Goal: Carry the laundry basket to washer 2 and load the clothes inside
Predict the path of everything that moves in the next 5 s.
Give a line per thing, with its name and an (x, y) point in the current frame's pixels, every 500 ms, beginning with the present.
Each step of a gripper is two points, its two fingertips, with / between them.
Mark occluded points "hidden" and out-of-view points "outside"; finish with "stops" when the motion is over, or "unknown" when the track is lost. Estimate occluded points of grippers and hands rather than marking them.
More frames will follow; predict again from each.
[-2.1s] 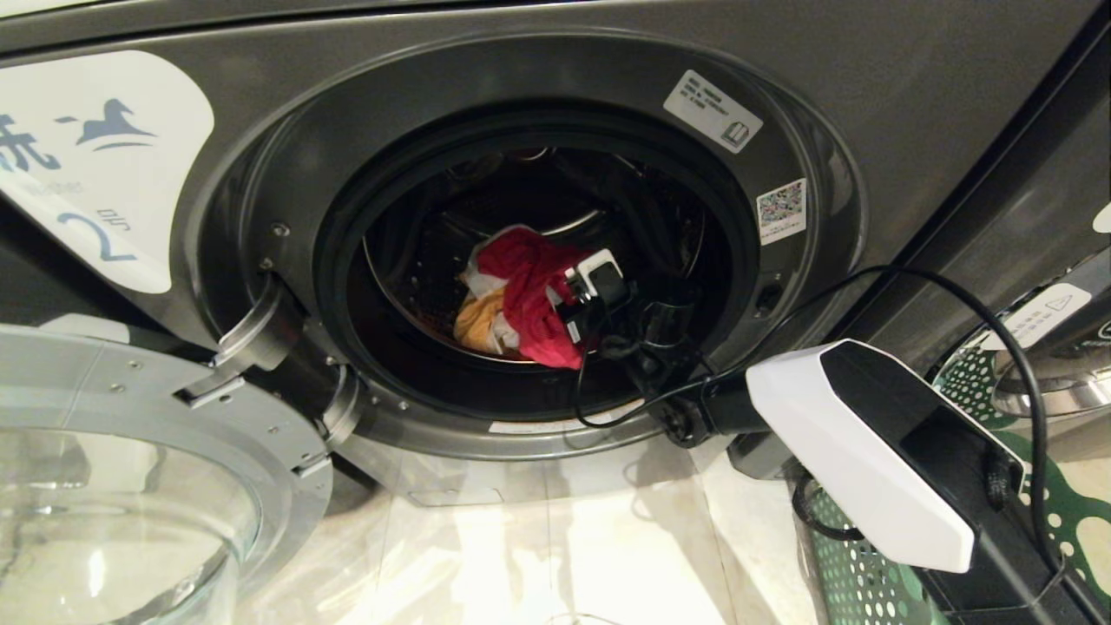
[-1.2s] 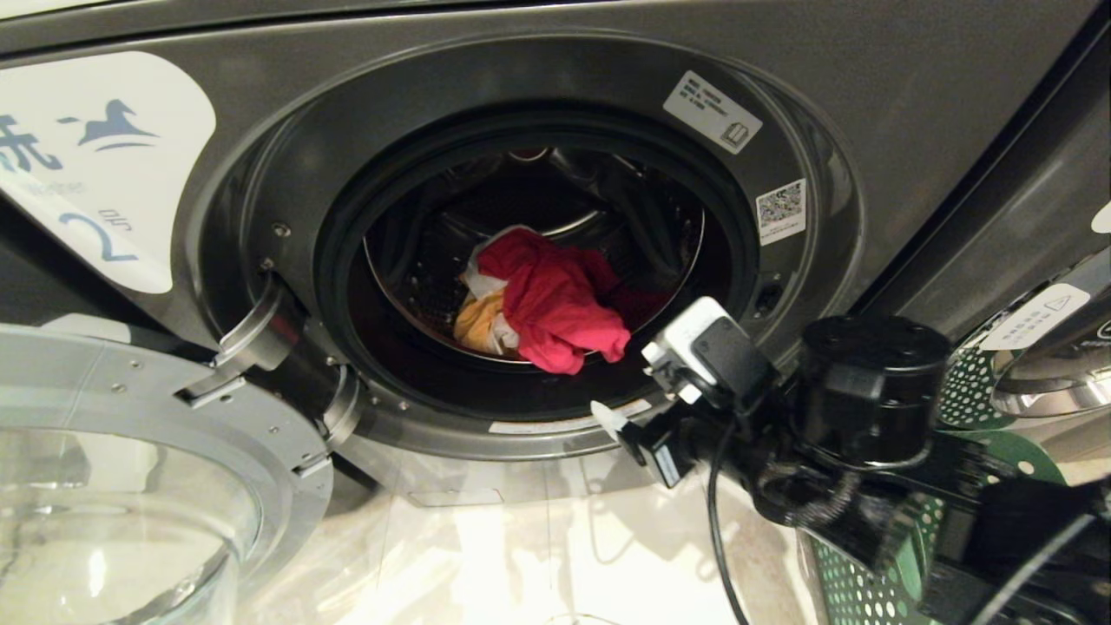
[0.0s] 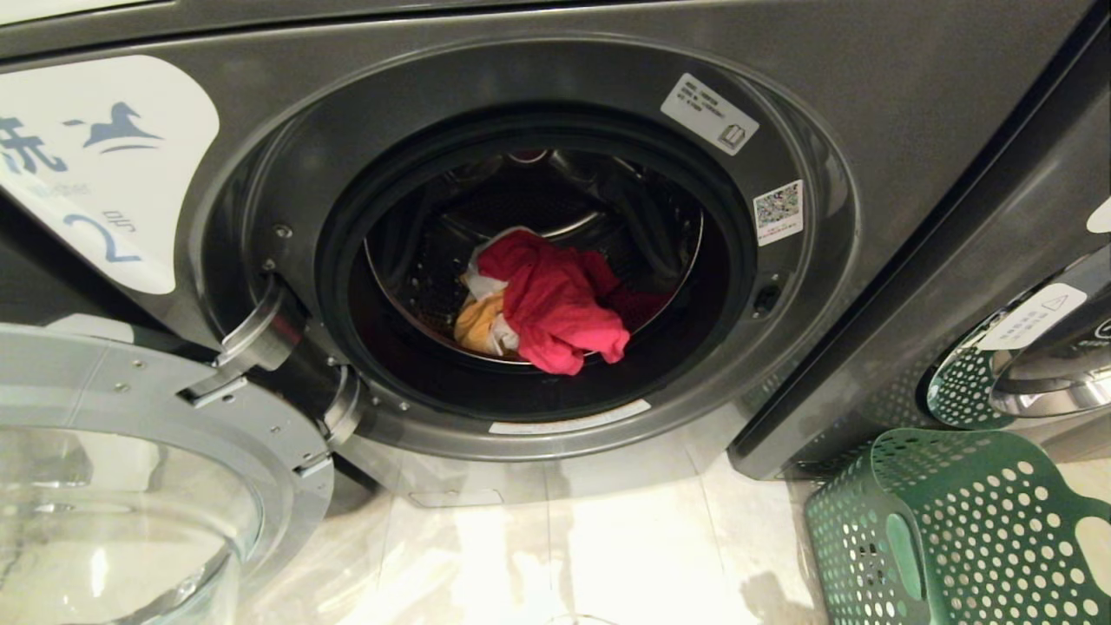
round glass washer door: (95, 504) (95, 504) (95, 504) (95, 504) (95, 504) (95, 504) (97, 503) (108, 498) (120, 496) (131, 494) (142, 493)
red garment: (554, 302) (554, 302) (554, 302) (554, 302) (554, 302) (554, 302) (554, 305) (557, 328) (558, 354) (559, 380) (559, 403)

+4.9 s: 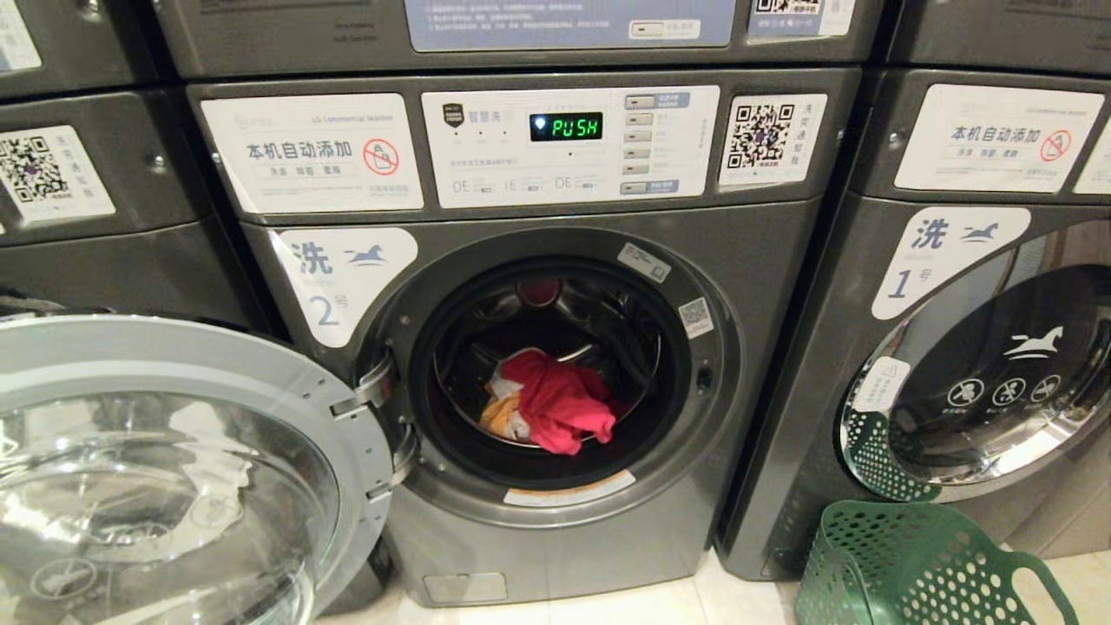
round glass washer door: (139, 493) (150, 489) (162, 476) (194, 449) stops
red garment: (559, 399) (559, 406) (559, 395) (562, 377) stops

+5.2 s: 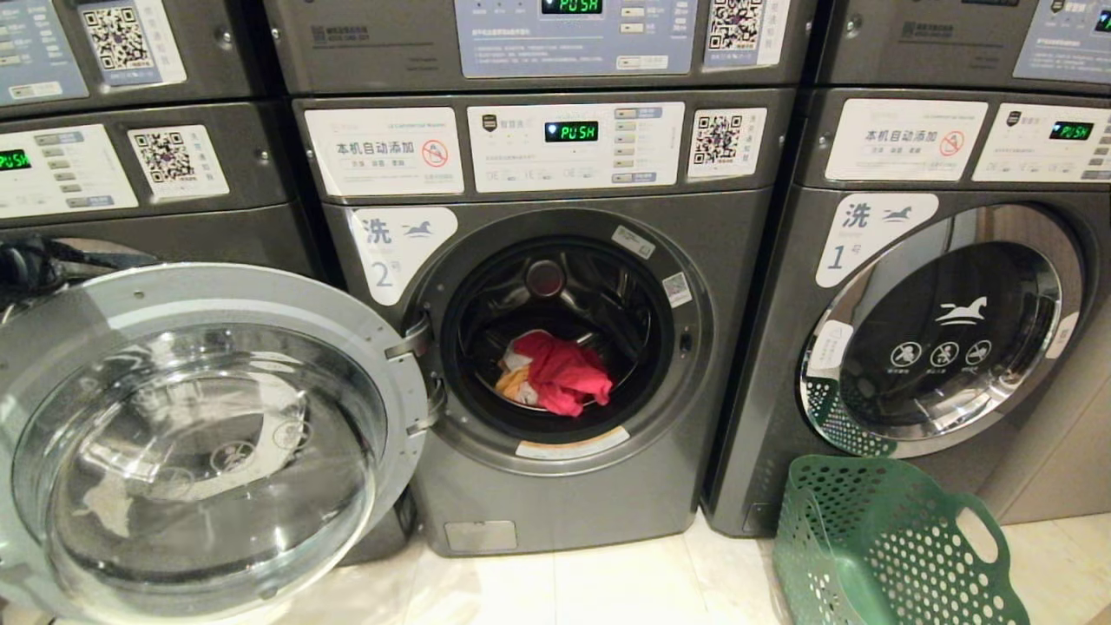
round glass washer door: (194, 446) (270, 457) (346, 469) (444, 469) (559, 402) (562, 354) (562, 383) (551, 433) (496, 463) (435, 486) (448, 484)
left gripper: (69, 330)/(63, 337) (146, 338)/(139, 345) (222, 346)/(215, 354) (339, 342)/(332, 351) (554, 260)/(550, 269) (551, 145)/(549, 156) (465, 144)/(464, 157) (464, 286)/(461, 297) (394, 362)/(391, 374) (314, 419)/(312, 432) (342, 422)/(339, 434)

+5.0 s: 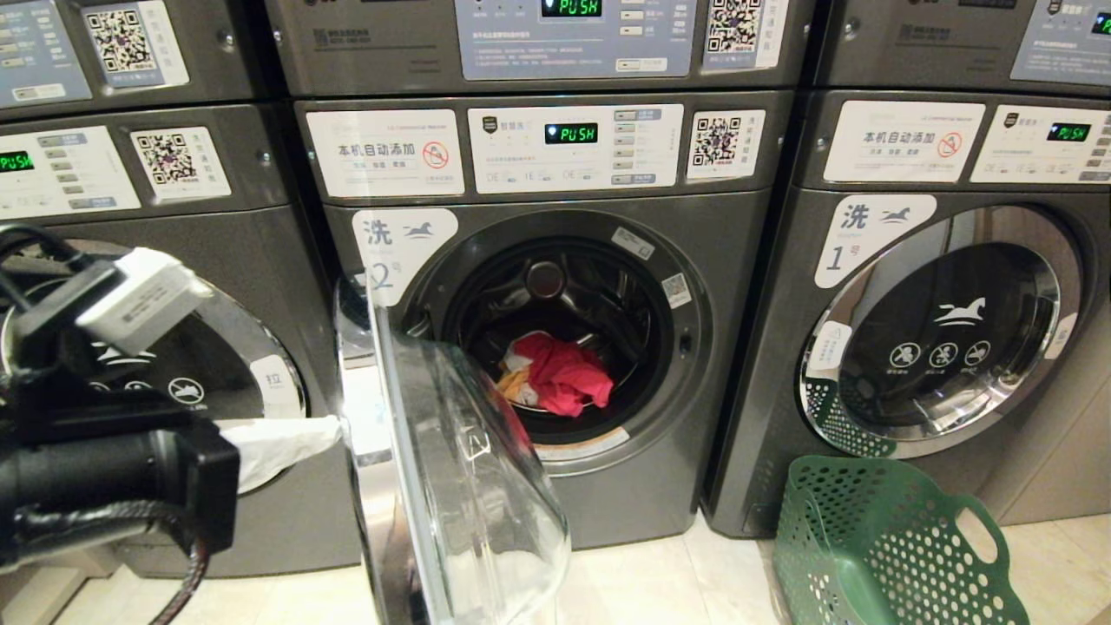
round glass washer door: (448, 484) (565, 399) (560, 347) (565, 360) (567, 393) (561, 420) (569, 385) (569, 380) (569, 377) (568, 367) (565, 356)
left gripper: (342, 422)/(339, 434) (591, 302)/(588, 313) (628, 317)/(625, 327) (486, 118)/(484, 134) (427, 177)/(427, 192) (526, 350)/(523, 359) (543, 330)/(540, 339) (555, 273)/(551, 282) (560, 273)/(557, 281) (562, 253)/(559, 261) (552, 225)/(549, 234)
right gripper: outside outside outside outside outside (883, 536)/(886, 521) (828, 481)/(831, 469) (756, 396)/(759, 387) (737, 403)/(740, 396) (719, 385)/(722, 378) (700, 361)/(704, 355)

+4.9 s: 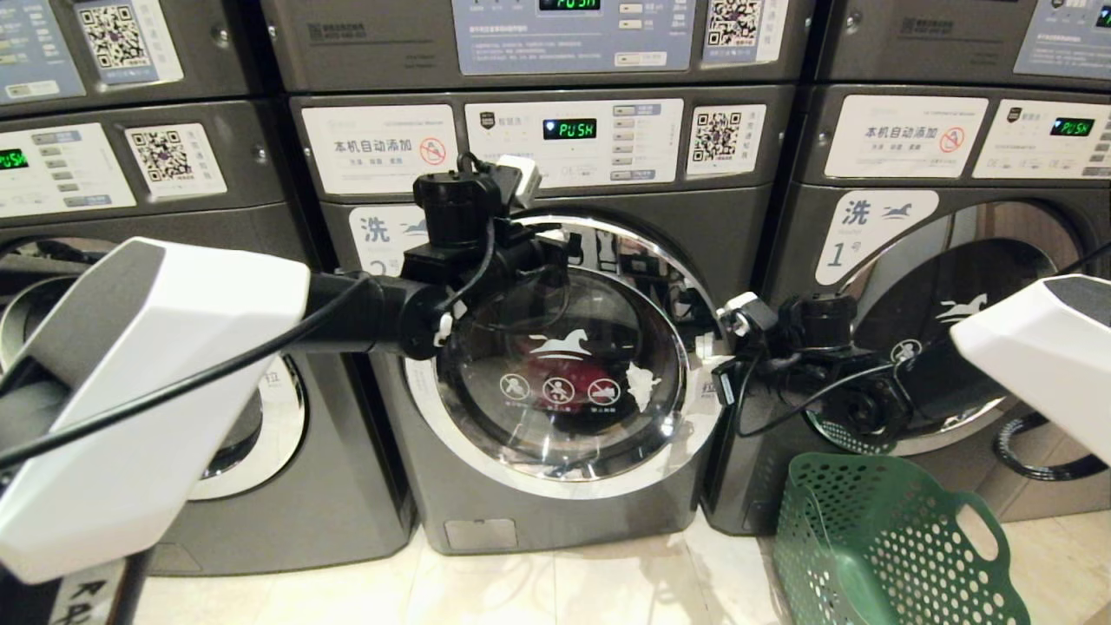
left gripper: (564, 233)/(561, 241) (476, 176)/(474, 188) (306, 163)/(307, 177) (185, 153)/(187, 174) outside outside outside outside outside outside outside
right gripper: (703, 365)/(706, 358) (683, 341)/(686, 334) (701, 359)/(705, 352) (740, 341)/(744, 335) (877, 541)/(882, 529) outside outside outside outside outside outside

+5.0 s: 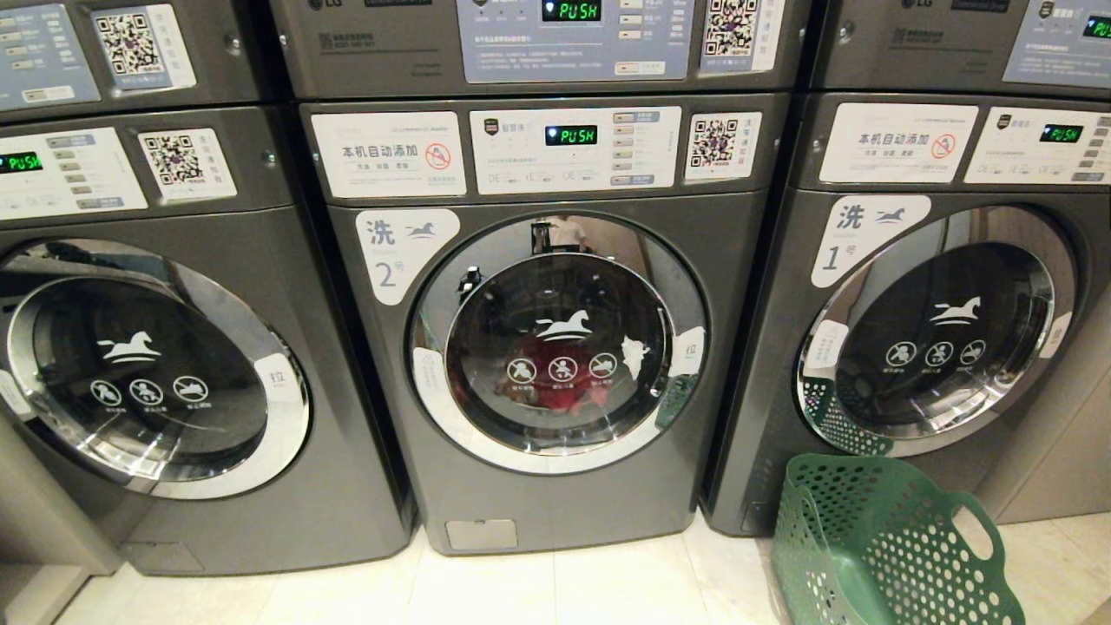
round glass washer door: (559, 340) (559, 365) (559, 398) (559, 432) (559, 448) stops
red garment: (562, 373) (561, 394) (560, 421) (559, 448) (559, 460) stops
right gripper: outside outside outside outside outside outside outside outside (688, 317)/(691, 309) (656, 303)/(659, 297) (632, 286)/(635, 281)

